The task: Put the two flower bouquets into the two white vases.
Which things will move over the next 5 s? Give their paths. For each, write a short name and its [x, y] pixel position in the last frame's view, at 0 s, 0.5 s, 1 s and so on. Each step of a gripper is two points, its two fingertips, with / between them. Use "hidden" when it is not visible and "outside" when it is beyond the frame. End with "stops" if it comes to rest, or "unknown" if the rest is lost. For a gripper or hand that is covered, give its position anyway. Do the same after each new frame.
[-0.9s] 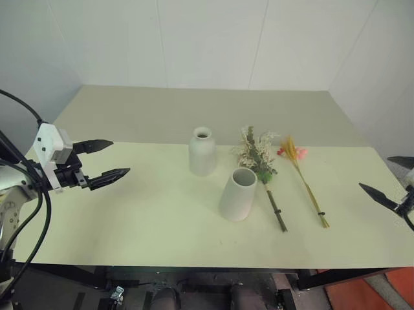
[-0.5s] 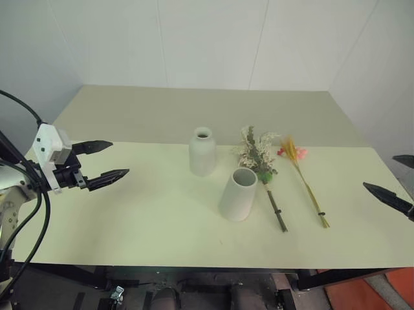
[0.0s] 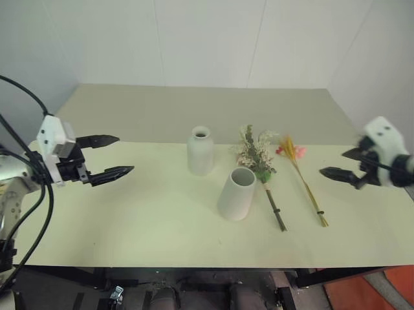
wheat bouquet with pink flowers: [301, 175] [303, 176] [303, 174] [328, 66] [276, 35] [216, 42] [201, 61] [207, 81] [217, 91] stops
left gripper: [120, 139]/[135, 167] [121, 146]/[135, 175] [118, 147]/[133, 176] [118, 141]/[133, 170] [120, 143]/[135, 172] [116, 150]/[132, 178] [113, 150]/[130, 178] [113, 149]/[129, 177] [118, 149]/[134, 177] [125, 151]/[139, 177] [124, 155]/[138, 181]
right gripper: [341, 154]/[319, 170] [308, 151]/[298, 176] [304, 167]/[300, 177] [321, 84]/[317, 86] [269, 47]/[264, 48] [211, 54]/[207, 54] [201, 67]/[191, 73] [213, 75]/[194, 89] [271, 101]/[250, 118] [279, 156]/[263, 170] [263, 176]/[257, 184]

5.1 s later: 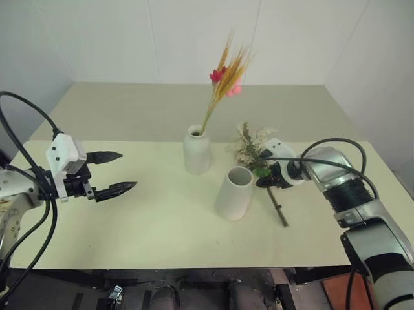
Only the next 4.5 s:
rose bouquet with greenery: [259, 166] [308, 95] [353, 48] [311, 67] [297, 94] [301, 108] [306, 118] [306, 123] stops
left gripper: [124, 156]/[138, 182] [125, 152]/[139, 179] [126, 149]/[140, 176] [126, 148]/[139, 176] [123, 146]/[136, 175] [126, 145]/[139, 174] [128, 145]/[141, 174] [128, 147]/[141, 174] [116, 145]/[130, 175] [104, 148]/[118, 176]
right gripper: [259, 178]/[256, 184] [294, 119]/[290, 122] [318, 69]/[314, 70] [264, 106]/[259, 107] [255, 131]/[249, 138] [250, 148]/[235, 169] [250, 154]/[235, 180] [276, 170]/[269, 202] [351, 165]/[337, 199] [390, 166]/[373, 200]

